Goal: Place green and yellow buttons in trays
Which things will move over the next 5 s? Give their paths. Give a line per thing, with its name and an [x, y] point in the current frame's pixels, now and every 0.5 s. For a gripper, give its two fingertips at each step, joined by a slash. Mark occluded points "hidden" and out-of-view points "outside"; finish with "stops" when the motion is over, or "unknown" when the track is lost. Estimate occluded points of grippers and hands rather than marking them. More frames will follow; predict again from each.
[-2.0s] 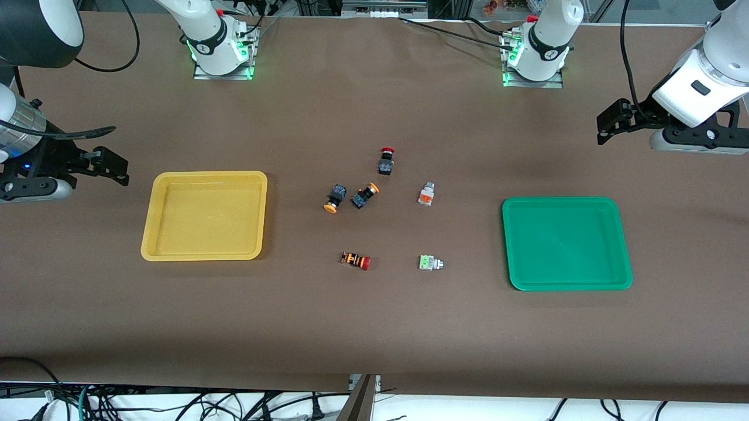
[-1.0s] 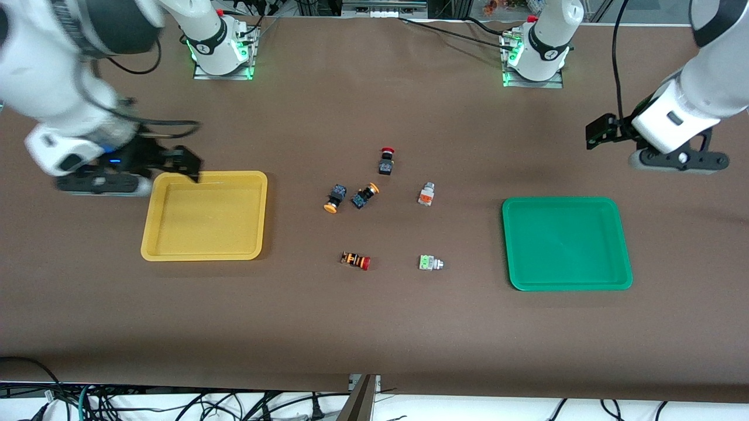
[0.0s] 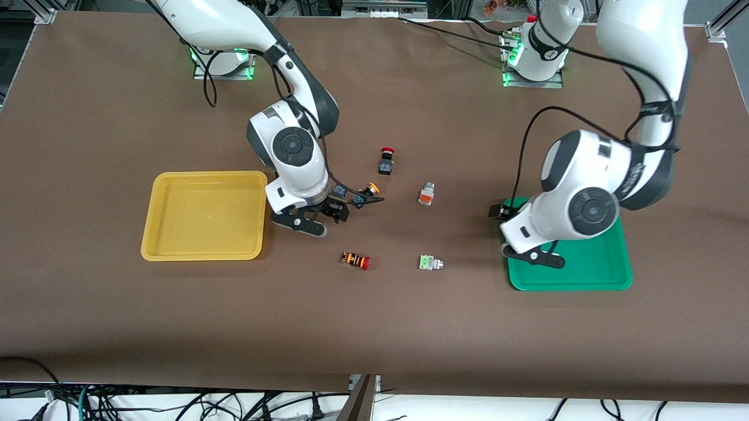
black button with yellow cap: [335, 199] [335, 199] [335, 200] [337, 202] [298, 217] [236, 216] [193, 212] [197, 214] hidden [199, 214] [199, 214]
white and orange button: [427, 194] [427, 194] hidden hidden hidden hidden hidden hidden hidden hidden [531, 230]
robot's left gripper: [496, 215]/[531, 223] [459, 197]/[489, 208] [418, 190]/[448, 197] [412, 192]/[436, 197] [422, 194]/[435, 196] [507, 217]/[522, 221] [524, 225]/[539, 230] [505, 236]/[538, 252] [450, 238]/[466, 269] [438, 243]/[442, 276] [427, 245]/[431, 276]
robot's right gripper: [305, 211]/[336, 221] [315, 206]/[343, 217] [318, 204]/[342, 215] [332, 205]/[341, 210] [304, 216]/[314, 220] [229, 227]/[241, 228] [181, 219]/[192, 219] [181, 219]/[203, 219] [201, 222]/[233, 225] [281, 211]/[310, 221] [309, 214]/[338, 227]

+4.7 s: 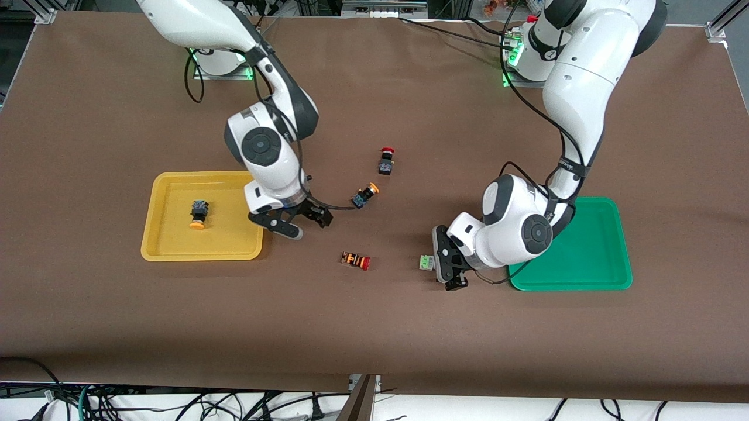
black button with yellow cap: [365, 195] [365, 195] [365, 195] [365, 195] [365, 195] [365, 195] [365, 195] [360, 200] [350, 208] [287, 223] [218, 228]
green and white button: [431, 263] [431, 263] [431, 263] [455, 248] hidden hidden hidden [568, 240] stops
robot's left gripper: [435, 247]/[439, 279] [426, 246]/[429, 276] [425, 256]/[426, 272] [443, 241]/[446, 256] [533, 237]/[539, 251] [567, 237]/[577, 247] [557, 237]/[573, 251] [575, 210]/[611, 224] [617, 173]/[664, 176] [625, 151]/[675, 149] [622, 152]/[671, 150]
robot's right gripper: [292, 213]/[321, 225] [314, 215]/[341, 228] [316, 219]/[344, 232] [331, 226]/[356, 241] [347, 209]/[370, 225] [350, 197]/[371, 215] [353, 188]/[372, 207] [360, 193]/[369, 202] [347, 204]/[357, 212] [285, 212]/[299, 217] [210, 226]/[225, 227]

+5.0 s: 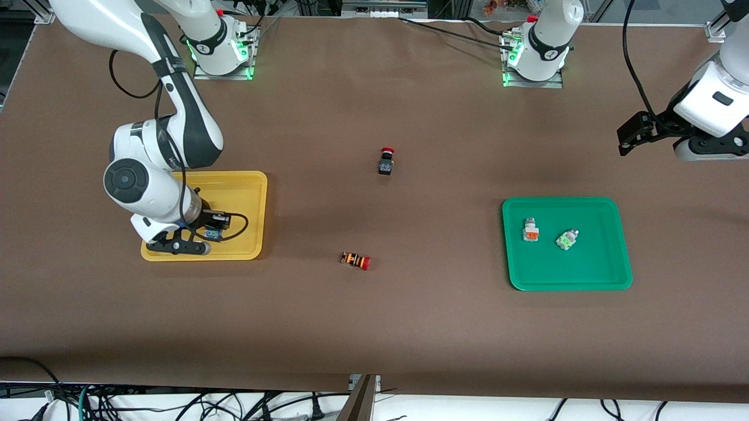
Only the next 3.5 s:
black button with yellow cap: [214, 228] [230, 218] [238, 218] stops
robot's right gripper: [209, 226]/[224, 227] [219, 215]/[233, 216] [185, 212]/[218, 214] [138, 196]/[177, 198] [88, 190]/[132, 188] [17, 194]/[67, 188] [31, 190]/[78, 191] [43, 176]/[87, 176]

